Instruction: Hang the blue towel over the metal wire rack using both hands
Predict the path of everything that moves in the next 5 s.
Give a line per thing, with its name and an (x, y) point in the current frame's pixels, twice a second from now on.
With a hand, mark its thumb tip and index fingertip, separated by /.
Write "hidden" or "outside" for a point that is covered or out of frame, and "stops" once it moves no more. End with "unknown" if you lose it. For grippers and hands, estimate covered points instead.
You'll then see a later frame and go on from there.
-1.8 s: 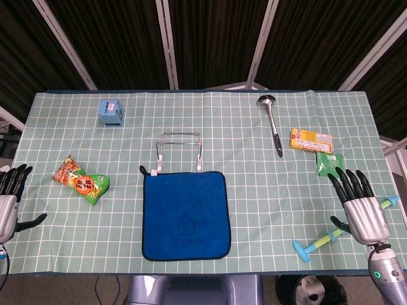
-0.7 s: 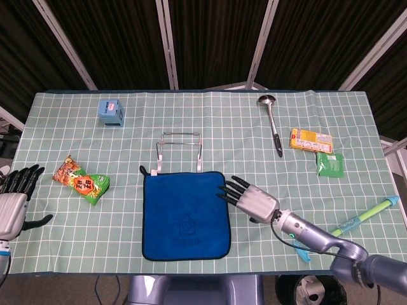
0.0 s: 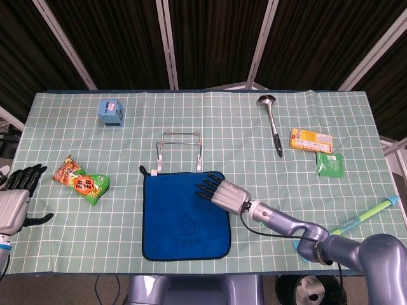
left robot hand: (53, 215)/(46, 166) (53, 215)/(47, 167) (55, 215)/(50, 168) (55, 216)/(50, 168) (56, 216)/(52, 169) (63, 215)/(62, 170) (86, 212)/(89, 181) (124, 211)/(133, 197) (143, 216)/(155, 202) stops
right robot hand: (225, 210)/(196, 193) (226, 211)/(197, 195) (227, 212)/(199, 197) (223, 212)/(194, 197) (217, 212)/(190, 198) (216, 213)/(196, 199) (214, 212)/(202, 201) (214, 211)/(205, 203) stops

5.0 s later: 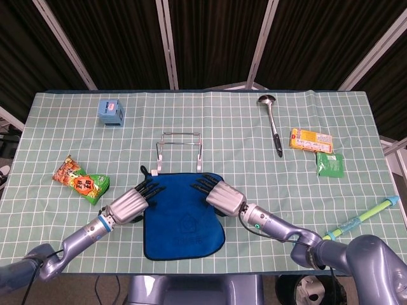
blue towel: (184, 216) (184, 216) (184, 216) (184, 216) (184, 214) (182, 207) (181, 183) (183, 157) (184, 143) (182, 135) (184, 136)
left robot hand: (144, 217)/(155, 205) (151, 217)/(161, 208) (152, 216)/(160, 209) (153, 215)/(160, 209) (152, 212)/(158, 207) (149, 205)/(155, 201) (143, 180)/(149, 173) (139, 153)/(146, 145) (141, 138)/(148, 127) (141, 129)/(149, 118) (146, 132)/(153, 121)
right robot hand: (214, 209)/(206, 203) (212, 210)/(205, 204) (212, 210)/(205, 204) (213, 210)/(206, 205) (213, 208)/(206, 203) (214, 203)/(207, 198) (215, 177)/(206, 170) (225, 151)/(216, 141) (228, 139)/(220, 127) (224, 131)/(216, 118) (222, 130)/(214, 119)

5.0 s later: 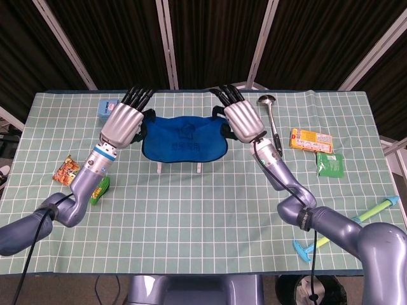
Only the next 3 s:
blue towel: (184, 136) (185, 142) (185, 147) (186, 149) (183, 151) (177, 155) (176, 156)
left robot hand: (146, 132)/(153, 121) (144, 137)/(150, 128) (143, 141)/(148, 134) (144, 144)/(149, 138) (142, 147)/(149, 134) (135, 150)/(145, 115) (128, 149)/(135, 112)
right robot hand: (222, 130)/(214, 119) (225, 136)/(218, 125) (228, 141)/(221, 130) (228, 144)/(221, 134) (227, 146)/(219, 133) (226, 151)/(217, 125) (230, 152)/(221, 126)

